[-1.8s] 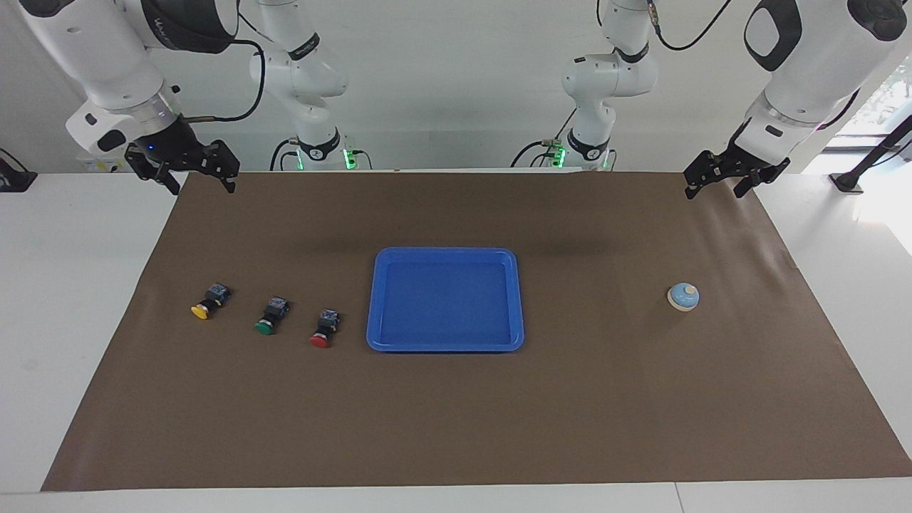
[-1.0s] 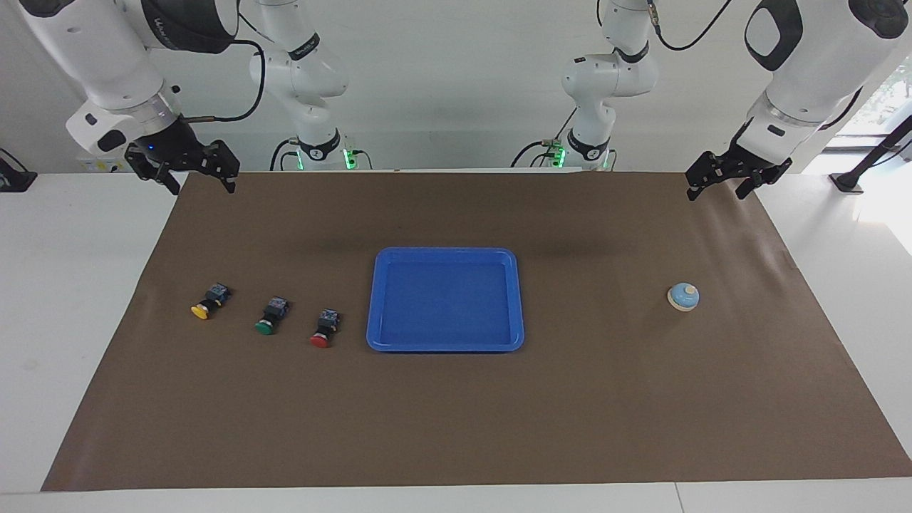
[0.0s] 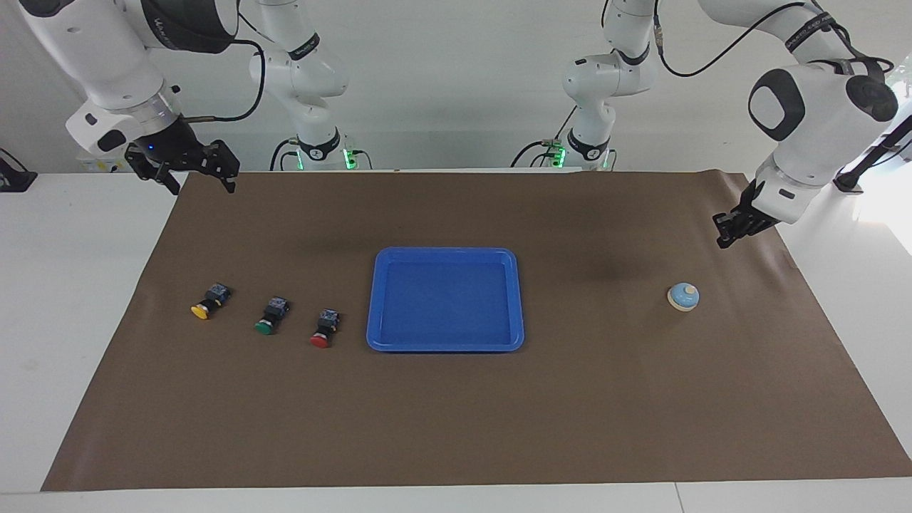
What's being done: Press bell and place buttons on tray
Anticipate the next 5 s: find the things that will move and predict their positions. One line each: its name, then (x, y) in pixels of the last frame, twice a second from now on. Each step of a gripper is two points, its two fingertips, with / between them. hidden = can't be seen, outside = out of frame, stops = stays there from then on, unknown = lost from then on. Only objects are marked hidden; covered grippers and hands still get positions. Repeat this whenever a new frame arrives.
robot's left gripper: (726, 241)/(727, 241) (706, 273)/(707, 273) (696, 279)/(696, 279) (696, 288)/(697, 288) (698, 288)/(698, 288) (707, 256)/(722, 255) (681, 204)/(725, 202) (681, 202)/(725, 200) (671, 208)/(716, 207) (674, 202)/(719, 201) (675, 202)/(720, 200)
robot's right gripper: (177, 190)/(229, 188) (177, 190)/(229, 188) (177, 190)/(229, 188) (177, 190)/(229, 188) (178, 190)/(229, 188) (179, 189)/(230, 188) (205, 209)/(256, 208) (280, 289)/(325, 291) (298, 323)/(339, 325) (302, 328)/(342, 329) (312, 327)/(335, 328)

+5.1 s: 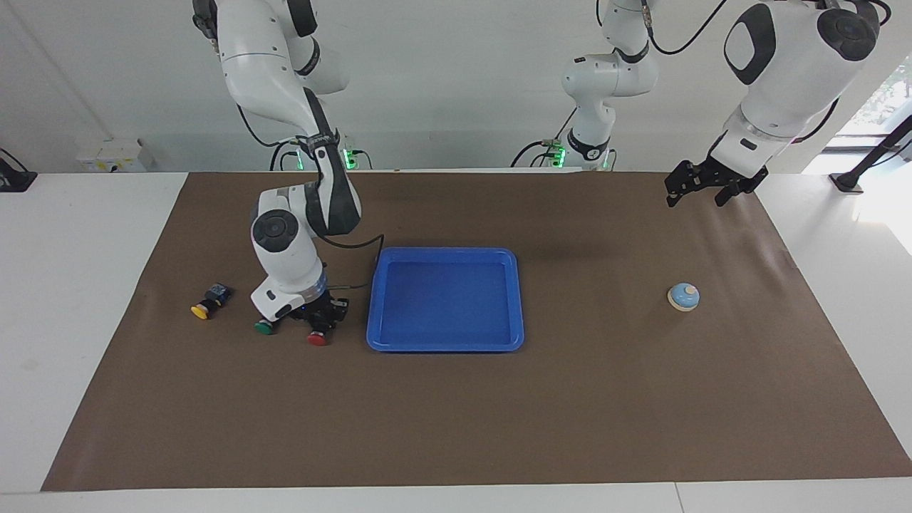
red push button: (319, 326) (338, 308) (399, 289) (404, 296) stops
green push button: (272, 316) (272, 316) (272, 316) (272, 316) (272, 316) (272, 316) (272, 316) (272, 316) (272, 314) (356, 291) (433, 283)
robot's right gripper: (314, 324)/(332, 325) (344, 296)/(363, 296) (394, 290)/(411, 288) (396, 296)/(413, 295) (378, 285)/(417, 288) (275, 288)/(318, 293) (246, 303)/(285, 309) (257, 312)/(288, 317) (268, 309)/(285, 312) (332, 289)/(351, 290) (425, 280)/(442, 282)

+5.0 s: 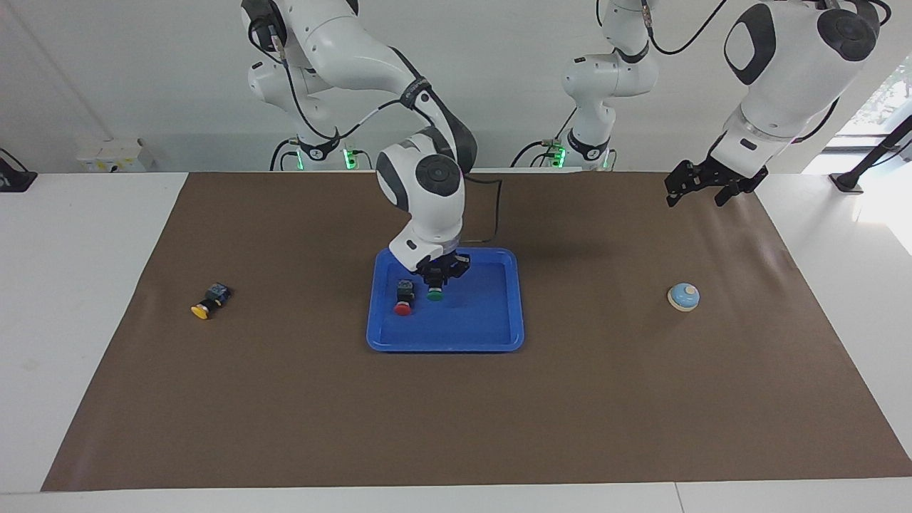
yellow push button: (211, 301) (211, 301) (211, 301) (211, 301) (211, 301) (211, 301) (209, 301) (227, 298) (264, 292) (398, 270) (476, 286)
robot's right gripper: (427, 282)/(444, 283) (432, 296)/(448, 298) (406, 284)/(444, 291) (289, 284)/(332, 292) (194, 291)/(236, 297) (189, 295)/(227, 301) (195, 297)/(226, 302) (208, 300)/(223, 303) (261, 287)/(279, 290) (402, 265)/(420, 268) (473, 285)/(489, 286)

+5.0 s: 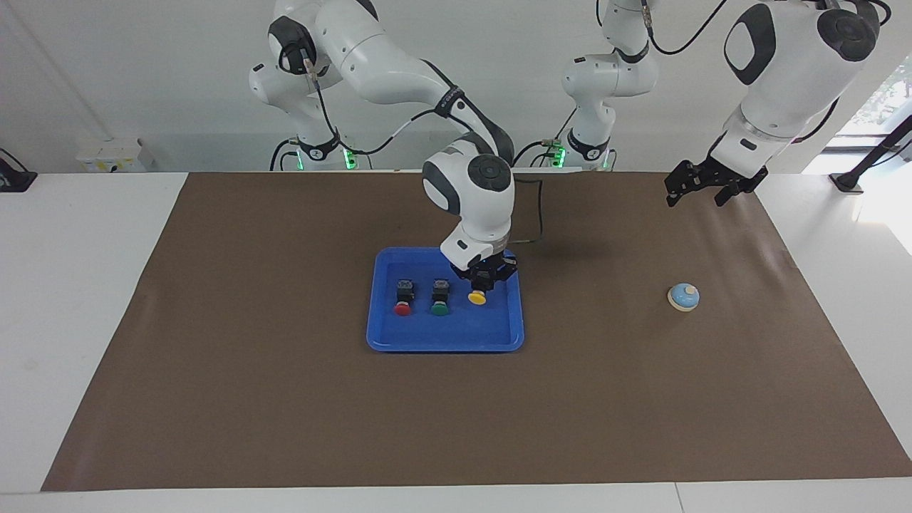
robot's left gripper: (675, 201)/(719, 200) (675, 201)/(719, 200) (675, 201)/(719, 200) (675, 201)/(719, 200) (675, 201)/(719, 200) (675, 201)/(719, 200) (675, 201)/(719, 200) (675, 201)/(719, 200) (691, 212)/(713, 211) (718, 253)/(718, 253) (707, 282)/(708, 282)
robot's right gripper: (473, 286)/(490, 287) (475, 293)/(490, 293) (414, 284)/(454, 292) (293, 270)/(338, 273) (218, 219)/(268, 215) (218, 192)/(268, 189) (211, 190)/(261, 187) stops

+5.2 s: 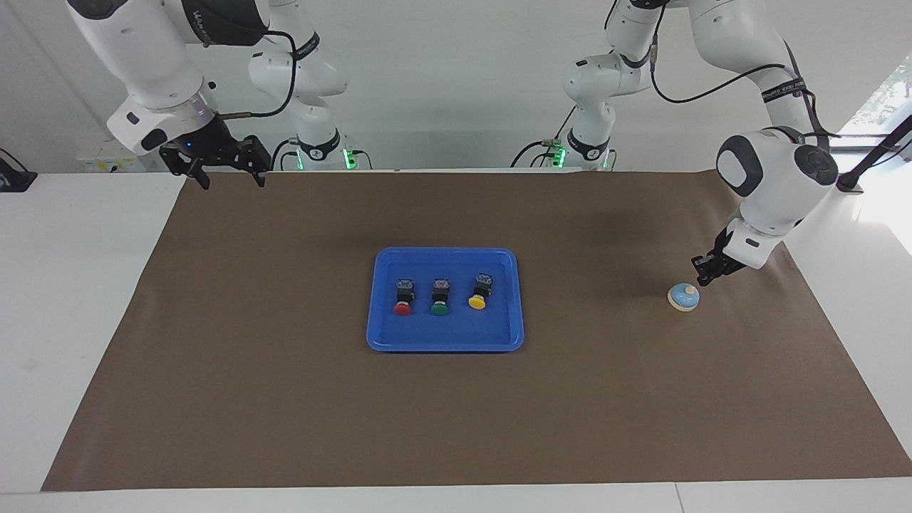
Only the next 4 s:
robot's left gripper: (707, 282)/(707, 282) (696, 291)/(697, 291) (700, 285)/(709, 284) (693, 223)/(734, 220) (682, 205)/(724, 204) (668, 203)/(714, 205) stops

